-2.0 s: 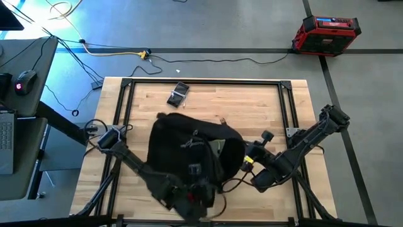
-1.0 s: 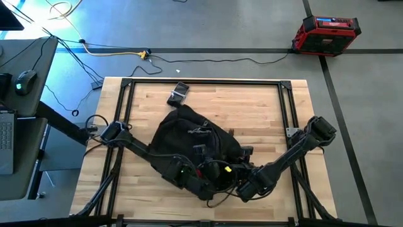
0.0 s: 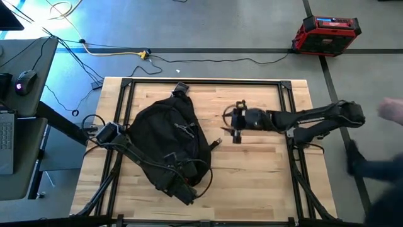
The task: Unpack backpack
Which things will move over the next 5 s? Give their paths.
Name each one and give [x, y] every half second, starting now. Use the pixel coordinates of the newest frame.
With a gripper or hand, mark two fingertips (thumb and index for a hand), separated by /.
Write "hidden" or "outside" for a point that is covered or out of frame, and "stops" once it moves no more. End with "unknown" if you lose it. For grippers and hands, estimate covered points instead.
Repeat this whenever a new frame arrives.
black backpack: [169, 140] [189, 163] [189, 152] [183, 146] [183, 146] [183, 146] [184, 145] [185, 145] [187, 146] [191, 149] [195, 151]
small black device with white cord: [178, 95] [178, 95] [178, 95] [178, 95] hidden [178, 95] [183, 95] [191, 95] [201, 95] [215, 99] [221, 103]
left gripper: [188, 155]/[190, 156] [205, 172]/[206, 174] [204, 157]/[206, 159] [191, 142]/[194, 145] [181, 107]/[188, 102] [176, 102]/[190, 98] [182, 102]/[193, 98] [189, 100]/[198, 98] [199, 98]/[206, 95] [212, 103]/[219, 98] [217, 107]/[224, 102]
right gripper: [221, 128]/[224, 115] [219, 125]/[221, 112] [217, 112]/[219, 101] [216, 111]/[217, 100] [217, 111]/[218, 100] [221, 114]/[223, 103] [222, 114]/[223, 103] [222, 114]/[223, 103] [221, 114]/[222, 102] [228, 113]/[226, 102] [236, 109]/[230, 100]
passer-by's hand: [380, 113]/[380, 106] [328, 79]/[326, 74] [282, 18]/[278, 15] outside outside outside outside outside outside outside outside

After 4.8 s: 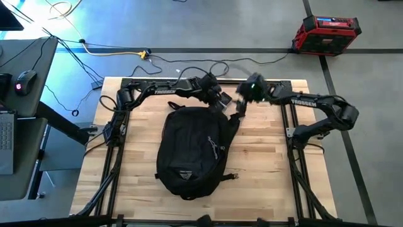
black backpack: [195, 151] [195, 151] [195, 151] [195, 151] [195, 151] [195, 151] [194, 151] [193, 151] [193, 150] [191, 149] [187, 148]
small black device with white cord: [221, 103] [221, 103] [220, 103] [220, 104] [219, 105] [218, 106] [218, 106] [218, 105] [220, 103] [224, 107] [234, 87]
left gripper: [217, 107]/[224, 102] [217, 107]/[224, 102] [217, 108]/[223, 102] [216, 109]/[223, 103] [210, 113]/[215, 108] [204, 117]/[207, 113] [204, 120]/[207, 116] [206, 122]/[208, 120] [204, 122]/[207, 121] [206, 123]/[208, 122] [193, 119]/[195, 116]
right gripper: [239, 113]/[233, 102] [232, 103]/[227, 98] [228, 104]/[223, 98] [224, 105]/[220, 98] [230, 101]/[225, 97] [235, 97]/[231, 95] [232, 98]/[227, 96] [227, 101]/[221, 97] [225, 103]/[220, 98] [227, 107]/[221, 102] [238, 88]/[232, 83]

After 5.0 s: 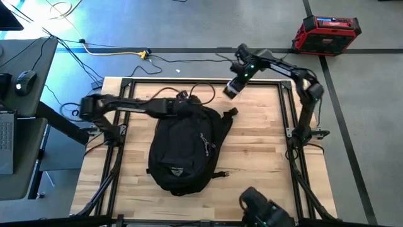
black backpack: [187, 148] [187, 148] [190, 147] [198, 142] [206, 141] [209, 142] [207, 143] [205, 145] [208, 148] [213, 152] [216, 154]
small black device with white cord: [234, 87] [234, 111] [234, 135] [232, 156] [230, 168] hidden hidden hidden hidden hidden hidden
left gripper: [193, 119]/[195, 116] [185, 153]/[189, 154] [186, 168]/[190, 172] [199, 156]/[202, 158] [209, 147]/[211, 149] [211, 145]/[213, 146] [211, 146]/[213, 147] [212, 146]/[214, 148] [215, 152]/[217, 154] [219, 162]/[221, 164] [220, 166]/[222, 168]
right gripper: [238, 88]/[232, 83] [239, 112]/[234, 107] [239, 136]/[235, 130] [237, 158]/[235, 152] [230, 161]/[229, 154] [219, 139]/[219, 133] [218, 137]/[218, 131] [221, 146]/[223, 137] [226, 159]/[228, 152] [233, 174]/[233, 174] [236, 185]/[235, 188]

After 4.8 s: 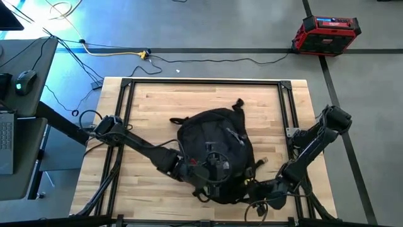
black backpack: [216, 154] [216, 153] [213, 152] [199, 154] [191, 155] [191, 155] [191, 156] [190, 157] [192, 156] [193, 152] [193, 149]
left gripper: [222, 168]/[224, 170] [218, 164]/[220, 166] [215, 161]/[217, 163] [213, 161]/[215, 162] [210, 161]/[212, 163] [209, 164]/[211, 166] [210, 168]/[214, 171] [212, 179]/[218, 187] [215, 172]/[222, 180] [215, 163]/[220, 168] [214, 162]/[216, 164]
right gripper: [237, 183]/[236, 187] [235, 188]/[233, 191] [233, 189]/[231, 193] [239, 181]/[238, 189] [234, 173]/[232, 182] [217, 165]/[213, 173] [217, 165]/[214, 171] [227, 173]/[225, 174] [228, 174]/[226, 176] [230, 181]/[228, 183] [228, 184]/[226, 187]

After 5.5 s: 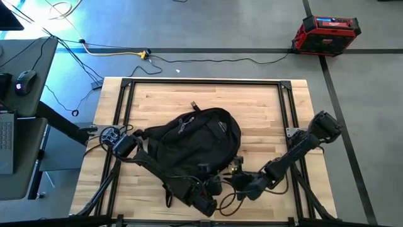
black backpack: [193, 149] [194, 151] [193, 151] [194, 151] [197, 152] [197, 152] [204, 140] [210, 134] [212, 135] [210, 136] [206, 133]
left gripper: [215, 168]/[218, 170] [215, 170]/[218, 172] [216, 171]/[219, 172] [218, 170]/[220, 172] [220, 169]/[222, 170] [217, 168]/[219, 169] [192, 159]/[195, 159] [194, 165]/[200, 167] [216, 172]/[223, 176] [224, 165]/[227, 168] [210, 161]/[214, 163]
right gripper: [222, 173]/[220, 178] [217, 170]/[216, 175] [214, 170]/[213, 173] [216, 168]/[215, 170] [220, 168]/[219, 170] [219, 168]/[218, 170] [227, 162]/[226, 164] [232, 161]/[230, 163] [231, 165]/[230, 167] [231, 166]/[229, 168] [235, 164]/[234, 166]

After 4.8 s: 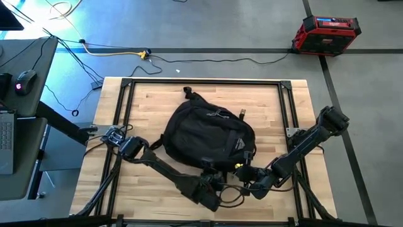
black backpack: [208, 135] [204, 131] [204, 133] [204, 133] [204, 134] [203, 143] [205, 155] [216, 142] [213, 151] [227, 137] [237, 139]
left gripper: [218, 162]/[221, 164] [197, 159]/[203, 162] [188, 162]/[197, 166] [199, 162]/[207, 165] [215, 161]/[219, 164] [220, 170]/[223, 172] [207, 183]/[209, 184] [190, 167]/[192, 168] [203, 175]/[206, 176] [191, 161]/[196, 163] [210, 170]/[220, 175]
right gripper: [231, 166]/[230, 168] [241, 162]/[240, 164] [240, 164]/[239, 166] [239, 165]/[238, 167] [238, 166]/[237, 168] [239, 162]/[237, 164] [240, 156]/[239, 158] [240, 162]/[239, 164] [237, 161]/[236, 162] [236, 162]/[234, 164] [233, 161]/[232, 163]

